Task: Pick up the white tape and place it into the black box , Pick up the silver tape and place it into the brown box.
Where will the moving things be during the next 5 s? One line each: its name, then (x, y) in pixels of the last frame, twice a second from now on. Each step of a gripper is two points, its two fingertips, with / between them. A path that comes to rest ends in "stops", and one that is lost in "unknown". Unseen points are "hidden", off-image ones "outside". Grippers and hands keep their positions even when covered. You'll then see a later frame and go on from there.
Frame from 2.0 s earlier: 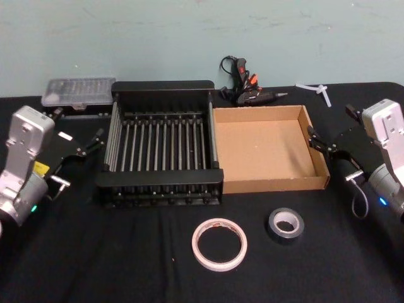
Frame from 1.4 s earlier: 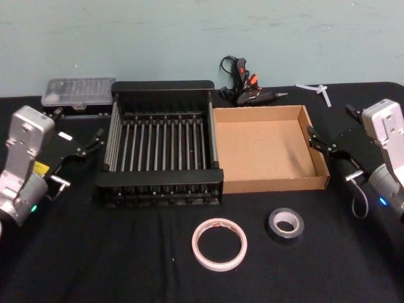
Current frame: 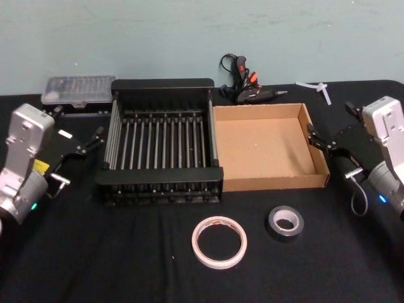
silver tape roll: (286, 225) (286, 225) (286, 225) (286, 225) (286, 225) (286, 225) (286, 225) (286, 225) (289, 224) (291, 224) (294, 212)
robot's right gripper: (310, 121)/(346, 103) (305, 121)/(341, 103) (292, 138)/(328, 119) (287, 169)/(322, 154) (284, 199)/(318, 185) (284, 212)/(317, 198) (283, 215)/(316, 201) (283, 215)/(315, 201) (289, 212)/(308, 204) (297, 210)/(303, 207) (297, 202)/(303, 199)

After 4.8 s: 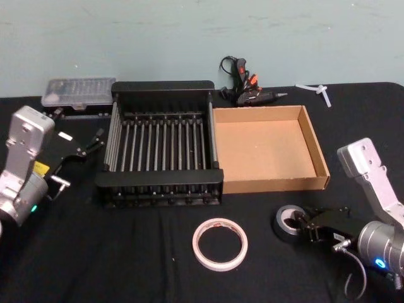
silver tape roll: (292, 223) (295, 194) (297, 156) (288, 144) (279, 132) (275, 135) stops
robot's right gripper: (297, 209)/(303, 206) (300, 182)/(306, 179) (303, 144)/(310, 141) (297, 111)/(304, 108) (285, 115)/(291, 112) (278, 120)/(284, 117) (274, 121)/(287, 115) (267, 125)/(295, 111) (265, 126)/(297, 110) (266, 127)/(298, 112) (263, 150)/(296, 133)

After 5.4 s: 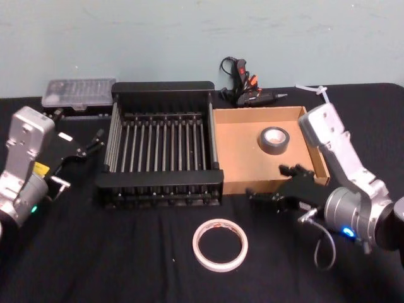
robot's right gripper: (248, 184)/(280, 164) (230, 222)/(261, 200) (220, 235)/(251, 212) (215, 237)/(245, 214) (213, 238)/(242, 216) (211, 239)/(240, 217) (210, 239)/(240, 217) (211, 239)/(240, 217) (212, 238)/(242, 216) (211, 239)/(240, 217) (212, 238)/(239, 218)

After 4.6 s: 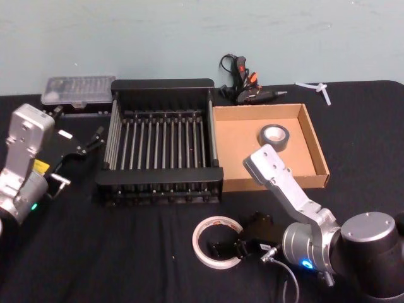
white tape roll: (220, 243) (218, 243) (217, 245) (216, 247) (214, 248) (212, 249) (213, 250) (217, 240) (222, 224) (226, 208) (227, 167)
robot's right gripper: (211, 239)/(240, 217) (213, 237)/(238, 219) (217, 234)/(233, 222) (219, 233)/(232, 223) (221, 232)/(231, 224) (223, 231)/(230, 225) (225, 228)/(229, 226) (228, 220)/(231, 218) (231, 208)/(235, 205) (238, 192)/(241, 189) (242, 144)/(246, 141)

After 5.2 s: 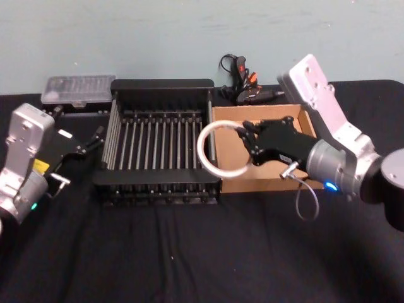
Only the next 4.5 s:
white tape roll: (225, 149) (206, 119) (187, 113) (173, 121) (179, 119) (175, 140) stops
robot's right gripper: (240, 126)/(243, 123) (219, 97)/(223, 94) (197, 88)/(201, 85) (183, 99)/(186, 96) (182, 99)/(187, 93) (175, 105)/(193, 87) (171, 109)/(197, 83) (191, 108)/(220, 82) (250, 117)/(283, 93) (274, 138)/(308, 115)

